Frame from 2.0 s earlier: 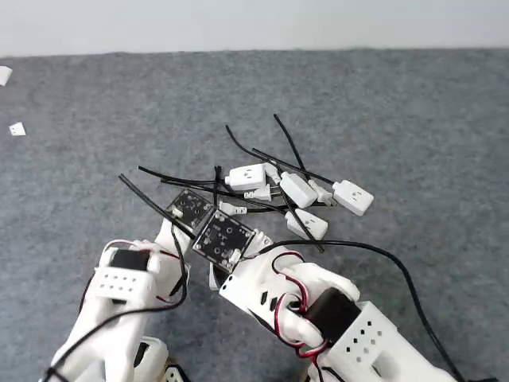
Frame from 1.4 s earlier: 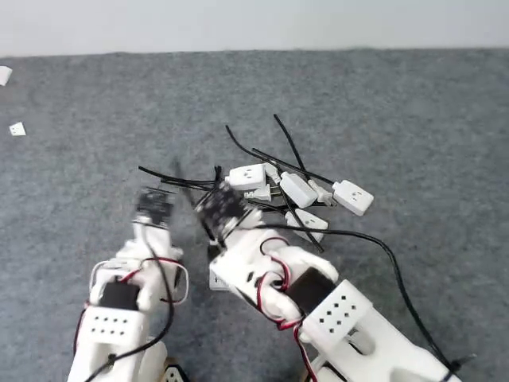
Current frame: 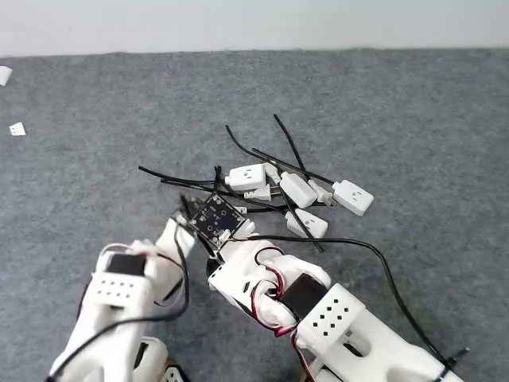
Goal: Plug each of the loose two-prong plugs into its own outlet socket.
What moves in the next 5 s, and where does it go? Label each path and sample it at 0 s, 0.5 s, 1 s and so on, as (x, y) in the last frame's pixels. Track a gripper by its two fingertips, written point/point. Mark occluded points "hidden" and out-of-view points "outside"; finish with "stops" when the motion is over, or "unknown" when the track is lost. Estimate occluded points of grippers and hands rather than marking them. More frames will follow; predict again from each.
white two-prong plug with black cord: (220, 263) (220, 260) (220, 259) (218, 264) (219, 260) (220, 255) (220, 244) (221, 239) stops
left gripper: (186, 269)/(175, 259) (179, 270)/(167, 262) (171, 269)/(160, 261) (171, 268)/(159, 260) (171, 267)/(159, 259) (171, 267)/(159, 259) (171, 267)/(159, 259) (158, 260)/(144, 256) (148, 246)/(134, 244) (139, 239)/(124, 239) (135, 237)/(120, 238)
right gripper: (216, 269)/(228, 261) (216, 266)/(228, 259) (215, 266)/(228, 258) (213, 270)/(226, 262) (215, 267)/(228, 258) (221, 264)/(233, 253) (226, 261)/(237, 249) (221, 242)/(240, 233) (216, 238)/(237, 229) (212, 240)/(234, 230) (210, 240)/(232, 230)

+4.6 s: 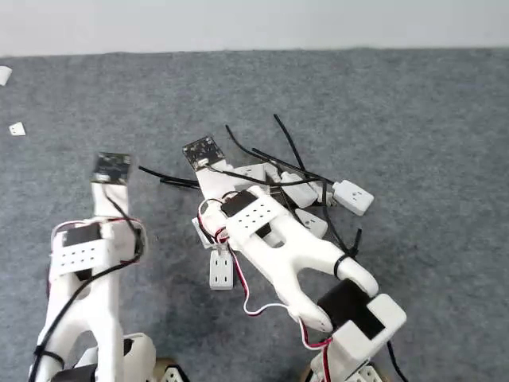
left gripper: (136, 238)/(122, 238) (134, 237)/(120, 238) (132, 237)/(118, 237) (131, 236)/(117, 237) (131, 236)/(117, 237) (131, 236)/(117, 237) (131, 236)/(117, 237) (142, 240)/(128, 238) (152, 244)/(140, 239) (161, 247)/(150, 241) (172, 262)/(160, 255)
right gripper: (211, 240)/(233, 231) (209, 239)/(232, 230) (208, 238)/(231, 229) (209, 239)/(231, 229) (212, 239)/(230, 231) (213, 239)/(229, 232) (214, 239)/(228, 232) (212, 241)/(226, 235) stops

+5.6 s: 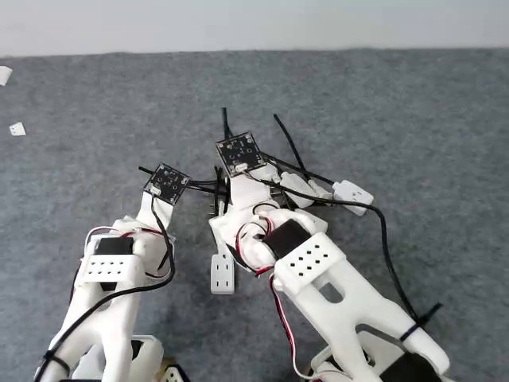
white two-prong plug with black cord: (243, 237) (267, 252) (287, 264) (287, 264) (286, 264) (286, 264) (288, 264) (289, 264) (288, 262) (287, 257) (276, 250)
right gripper: (236, 240)/(250, 233) (259, 249)/(273, 243) (278, 257)/(292, 252) (278, 260)/(292, 255) (278, 262)/(292, 257) (277, 262)/(291, 256) (278, 263)/(293, 257) (279, 262)/(293, 256) (279, 261)/(293, 255) (278, 256)/(293, 250) (269, 250)/(283, 244)

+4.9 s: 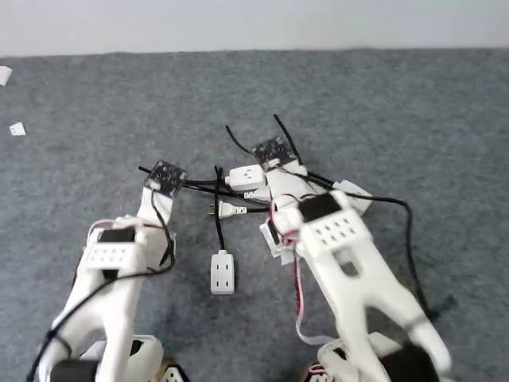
white two-prong plug with black cord: (286, 251) (237, 245) (234, 248) (231, 251) (236, 253) (229, 253) (226, 254) (224, 255) (223, 257) (223, 262) (223, 267)
left gripper: (168, 250)/(155, 244) (165, 248)/(153, 242) (172, 257)/(160, 250) (179, 267)/(168, 258) (164, 251)/(151, 247) (161, 248)/(148, 245) stops
right gripper: (278, 250)/(293, 244) (231, 249)/(244, 241) (227, 251)/(241, 243) (224, 253)/(238, 245) (229, 254)/(243, 247) (224, 256)/(237, 249) (220, 257)/(234, 251) (219, 259)/(232, 253) (217, 261)/(231, 255) (217, 267)/(230, 260) (217, 273)/(230, 265)

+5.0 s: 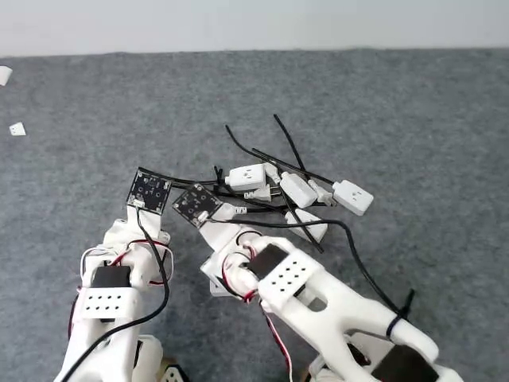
white two-prong plug with black cord: (223, 267) (223, 271) (224, 270) (266, 250) (367, 219) hidden hidden hidden hidden (484, 288) (484, 288)
white multi-outlet socket with black cord: (222, 275) (221, 282) (220, 293) hidden hidden hidden hidden hidden hidden (496, 312) (496, 312)
left gripper: (160, 248)/(146, 245) (158, 248)/(144, 245) (153, 247)/(139, 244) (149, 246)/(136, 243) (148, 245)/(134, 243) (152, 246)/(138, 244) (158, 245)/(139, 244) (164, 242)/(139, 244) stops
right gripper: (217, 273)/(230, 265) (216, 282)/(230, 273) (214, 290)/(231, 280) (252, 273)/(270, 265) (347, 242)/(365, 240) (449, 307)/(461, 319) outside outside outside (363, 237)/(389, 238) (358, 225)/(382, 220)

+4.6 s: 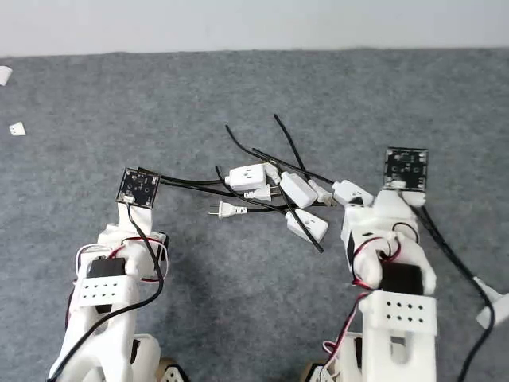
white outlet socket with black cord: (350, 196) (351, 192) (352, 189) (350, 184) (346, 176) (347, 170) (347, 166) (318, 207) (291, 249) (285, 273) (287, 278)
right gripper: (363, 237)/(389, 238) (357, 222)/(381, 216) (351, 207)/(372, 193) (347, 195)/(365, 177) (348, 190)/(362, 170) (346, 184)/(360, 164) (344, 180)/(359, 160) (313, 220)/(328, 201) (288, 263)/(302, 243) (282, 286)/(295, 266) (284, 291)/(298, 269)

